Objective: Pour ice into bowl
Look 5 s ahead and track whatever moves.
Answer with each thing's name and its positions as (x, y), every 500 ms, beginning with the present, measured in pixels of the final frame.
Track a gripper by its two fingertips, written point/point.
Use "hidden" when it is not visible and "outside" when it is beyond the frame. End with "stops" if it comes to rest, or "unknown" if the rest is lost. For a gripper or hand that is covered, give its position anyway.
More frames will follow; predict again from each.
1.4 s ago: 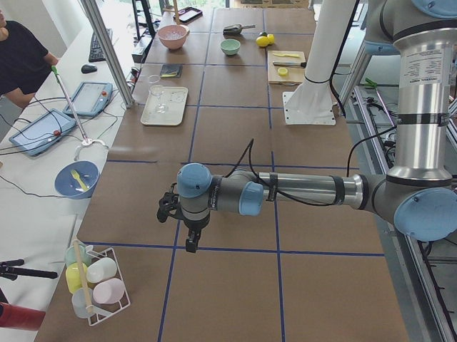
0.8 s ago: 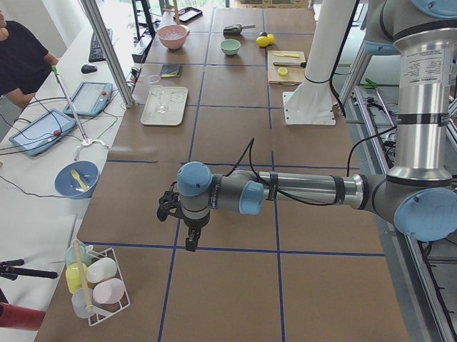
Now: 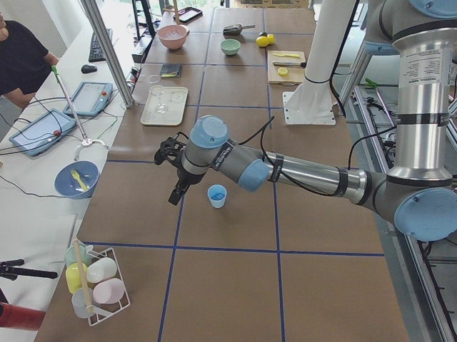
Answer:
green bowl: (230, 47) (230, 47) (230, 47) (230, 47) (230, 47) (228, 47) (223, 48) (219, 49) (220, 59) (221, 69) (222, 73)
robot's left gripper: (174, 202)/(188, 182) (188, 190)/(199, 171) (191, 187)/(202, 168) (194, 188)/(204, 169) (200, 189)/(210, 170) (210, 183)/(217, 164) (220, 185)/(225, 166) (226, 200)/(229, 182) (225, 206)/(228, 189) (219, 204)/(221, 187) (214, 206)/(217, 190)
robot's right gripper: (223, 7)/(224, 4) (222, 21)/(224, 17) (227, 34)/(229, 31) (230, 44)/(232, 40) (231, 46)/(231, 43) (232, 45)/(232, 45) (226, 42)/(227, 42) (223, 48)/(223, 48) (223, 59)/(223, 58) (225, 66)/(225, 66) (226, 70)/(227, 70)

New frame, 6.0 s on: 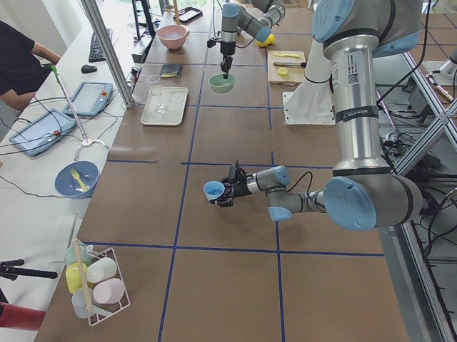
light blue cup: (214, 191) (212, 172) (210, 153) (209, 136) (211, 127) (215, 122) (219, 118) (219, 113) (219, 111) stops
green bowl: (222, 83) (223, 96) (224, 108) (225, 118) stops
robot's left gripper: (210, 201)/(212, 189) (203, 179)/(206, 168) (203, 158)/(207, 147) (199, 146)/(205, 136) (200, 131)/(204, 126) (211, 128)/(214, 127) (214, 121)/(217, 124) (214, 113)/(217, 120) (214, 109)/(216, 118) (213, 106)/(215, 117) (213, 102)/(215, 115)
robot's right gripper: (226, 79)/(226, 79) (225, 99)/(225, 99) (228, 110)/(228, 109) (222, 109)/(225, 105) (218, 90)/(223, 85) (219, 82)/(225, 77) (220, 80)/(225, 75) stops

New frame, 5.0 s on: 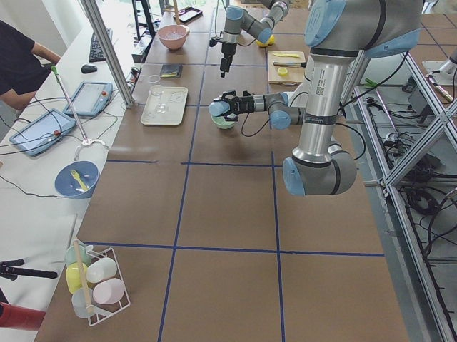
light blue cup: (218, 109) (218, 108) (218, 106) (219, 104) (221, 99) (220, 104) (217, 118) (214, 132) (213, 146) (211, 159) (210, 170)
robot's left gripper: (213, 102)/(215, 115) (213, 101)/(215, 115) (213, 101)/(215, 114) (213, 96)/(215, 110) (215, 95)/(220, 107) (213, 95)/(220, 106) (208, 111)/(216, 121) (206, 132)/(215, 138) (205, 155)/(213, 154) (204, 168)/(210, 162) (204, 180)/(209, 170)

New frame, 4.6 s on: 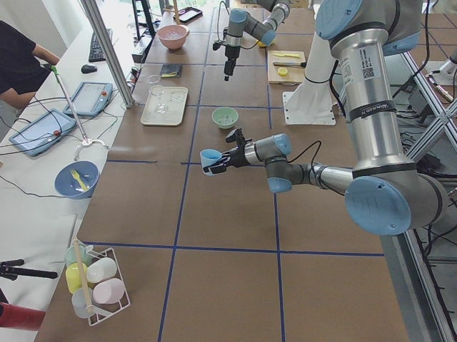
light blue cup: (211, 162) (210, 172) (210, 180) (212, 186) stops
green bowl: (225, 118) (225, 118) (225, 118) (225, 118) (225, 118) (225, 118) (225, 117) (223, 114) (222, 111) (222, 88) (225, 71)
robot's left gripper: (204, 171)/(210, 163) (205, 183)/(208, 172) (207, 193)/(208, 181) (208, 198)/(210, 187) (211, 198)/(212, 186) (212, 198)/(214, 182) (213, 189)/(216, 173) (212, 182)/(216, 167) (210, 175)/(215, 160) (204, 173)/(210, 159) (195, 164)/(204, 154)
robot's right gripper: (227, 81)/(231, 76) (228, 82)/(231, 78) (225, 92)/(229, 86) (223, 99)/(228, 93) (221, 104)/(226, 97) (223, 109)/(227, 102) (227, 113)/(230, 107) (229, 113)/(230, 111) (226, 108)/(226, 108) (225, 85)/(226, 85) (225, 65)/(225, 65)

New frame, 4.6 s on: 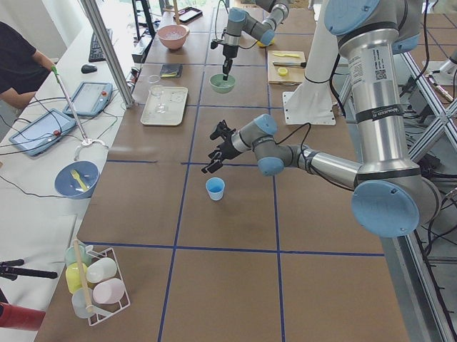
green bowl: (222, 83) (226, 68) (230, 52) (232, 44) stops
robot's left gripper: (203, 171)/(209, 158) (192, 163)/(202, 153) (183, 166)/(196, 157) (181, 171)/(195, 161) (181, 173)/(194, 163) (180, 176)/(194, 166) (179, 191)/(195, 179) (181, 197)/(197, 184) (174, 212)/(191, 197) (183, 229)/(196, 208) (195, 235)/(204, 212)
robot's right gripper: (225, 81)/(225, 81) (225, 61)/(225, 61) (230, 48)/(230, 48) (234, 41)/(234, 40) (234, 41)/(234, 40) (233, 37)/(233, 33) (232, 29)/(231, 23) (233, 16)/(231, 10) (235, 3)/outside stops

